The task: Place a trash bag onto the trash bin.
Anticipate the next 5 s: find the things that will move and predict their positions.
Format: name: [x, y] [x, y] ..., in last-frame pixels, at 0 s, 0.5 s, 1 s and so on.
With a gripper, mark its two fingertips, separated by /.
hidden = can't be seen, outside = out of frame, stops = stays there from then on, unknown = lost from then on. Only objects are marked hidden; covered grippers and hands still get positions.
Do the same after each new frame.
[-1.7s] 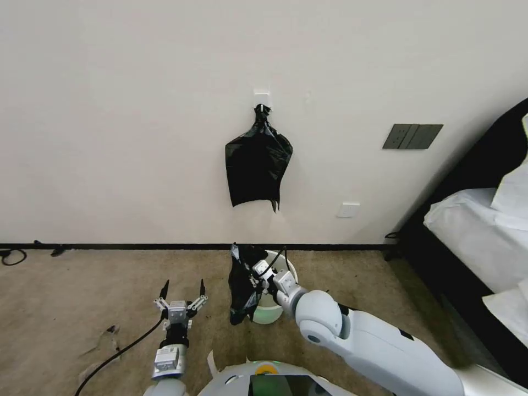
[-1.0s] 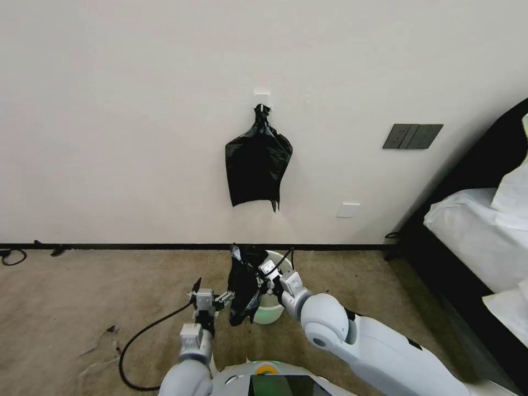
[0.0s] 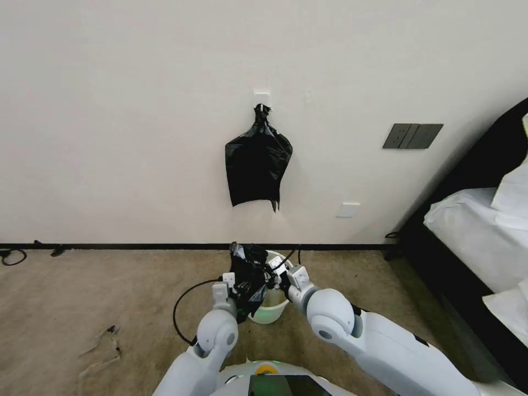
black trash bag: [248, 281] [251, 281] [251, 278] [248, 273] [245, 269] [245, 273] [243, 275] [238, 275] [238, 277] [241, 279] [244, 281]
pale green trash bin: [267, 286] [268, 287] [265, 285] [256, 279] [248, 274] [246, 275] [243, 275] [240, 274] [244, 276] [247, 277] [250, 278]
robot's left gripper: [227, 280]/[247, 278] [237, 285]/[244, 284] [236, 284]/[237, 284] [224, 277]/[224, 277] [216, 275]/[217, 275] [216, 277]/[216, 277] [213, 273]/[213, 272] [208, 270]/[208, 270] [213, 270]/[213, 270] [216, 272]/[216, 272] [218, 271]/[219, 271]
robot's right gripper: [261, 264]/[261, 265] [262, 263]/[262, 263] [263, 264]/[263, 264] [275, 258]/[275, 258] [291, 258]/[291, 258] [293, 265]/[291, 265] [295, 262]/[279, 273] [296, 240]/[271, 260] [265, 258]/[249, 288] [259, 259]/[249, 286] [260, 269]/[255, 288]

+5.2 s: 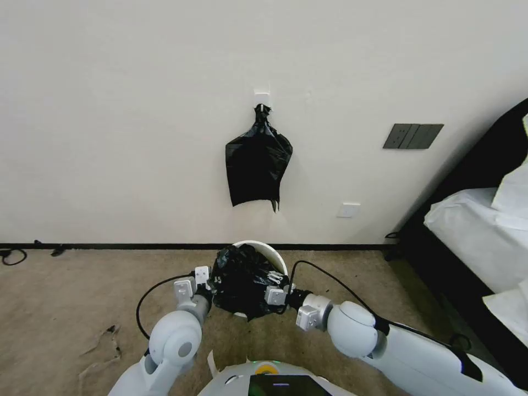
black trash bag: [245, 281] [247, 285] [251, 282] [252, 275] [252, 273] [252, 271] [252, 270] [251, 270] [249, 270] [251, 268] [253, 261]
pale green trash bin: [252, 279] [252, 283] [255, 290] [257, 292] [255, 287] [252, 282] [251, 280] [250, 279] [250, 278] [250, 277] [250, 267]
robot's left gripper: [219, 272]/[220, 272] [219, 274]/[220, 274] [222, 271]/[222, 271] [224, 267]/[224, 267] [224, 260]/[224, 260] [221, 261]/[221, 261] [218, 263]/[219, 263] [218, 264]/[219, 264] [219, 264]/[219, 264] [218, 263]/[218, 263] [218, 257]/[218, 257]
robot's right gripper: [258, 272]/[255, 283] [251, 273]/[251, 273] [259, 245]/[259, 245] [275, 245]/[275, 246] [285, 251]/[285, 251] [292, 244]/[289, 244] [308, 249]/[297, 247] [304, 256]/[287, 254] [290, 265]/[277, 265] [287, 265]/[285, 265] [292, 267]/[292, 267]

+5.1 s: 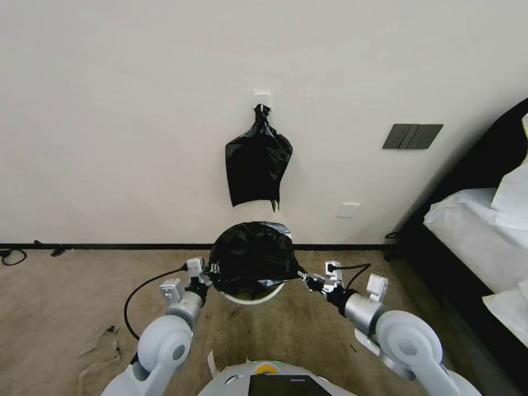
black trash bag: [253, 259] [249, 257] [248, 258] [249, 260] [251, 263] [252, 266] stops
robot's left gripper: [218, 256]/[219, 256] [215, 250]/[216, 250] [214, 254]/[214, 254] [210, 256]/[210, 256] [215, 260]/[216, 260] [221, 263]/[221, 263] [222, 263]/[222, 263] [220, 262]/[221, 262] [221, 264]/[221, 263] [222, 265]/[222, 264] [222, 268]/[222, 268]
robot's right gripper: [294, 267]/[294, 267] [293, 276]/[293, 276] [287, 281]/[285, 280] [301, 273]/[286, 276] [279, 280]/[251, 301] [266, 287]/[244, 305] [260, 295]/[254, 301] [254, 303]/[254, 303] [252, 315]/[252, 315] [258, 305]/[258, 305] [261, 309]/[261, 309]

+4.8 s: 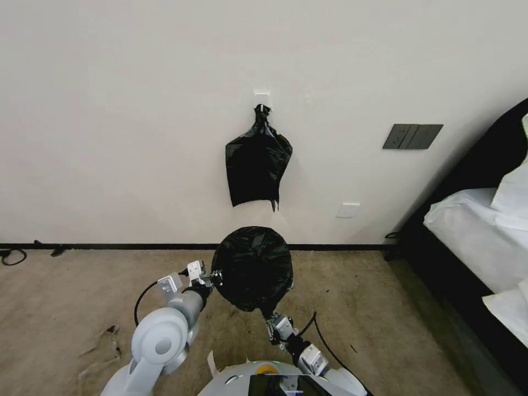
black trash bag: [252, 270] [252, 270] [247, 268] [249, 272] [259, 280] [267, 280] [268, 280] [271, 282] [275, 284] [277, 286] [271, 286]
pale green trash bin: [252, 268] [252, 268] [247, 268] [249, 273] [259, 280] [266, 281] [267, 281] [271, 282] [275, 284] [277, 286] [271, 286]
robot's left gripper: [222, 267]/[222, 267] [221, 267]/[222, 267] [218, 264]/[218, 264] [218, 262]/[218, 262] [232, 268]/[232, 268] [236, 266]/[237, 266] [237, 265]/[237, 265] [238, 265]/[238, 265] stops
robot's right gripper: [261, 307]/[261, 307] [263, 307]/[258, 311] [270, 311]/[253, 329] [275, 307]/[254, 323] [272, 278]/[267, 280] [269, 276]/[268, 276] [263, 276]/[262, 276] stops

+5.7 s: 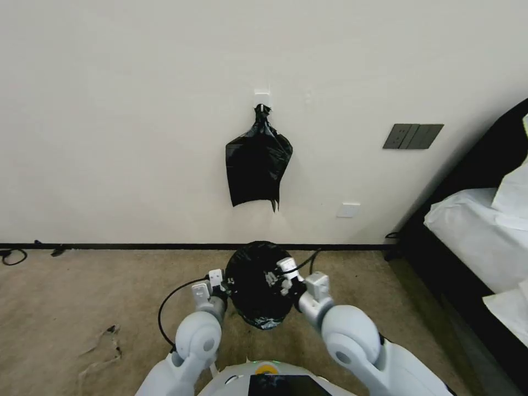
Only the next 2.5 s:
black trash bag: [261, 285] [254, 285] stops
robot's left gripper: [232, 274]/[232, 274] [225, 281]/[225, 280] [215, 286]/[227, 281] [186, 268]/[215, 264] [187, 263]/[221, 265] [185, 266]/[219, 268]
robot's right gripper: [267, 263]/[262, 266] [296, 257]/[275, 264] [302, 259]/[273, 268] [315, 248]/[286, 251] [353, 263]/[320, 262] [350, 266]/[317, 266]

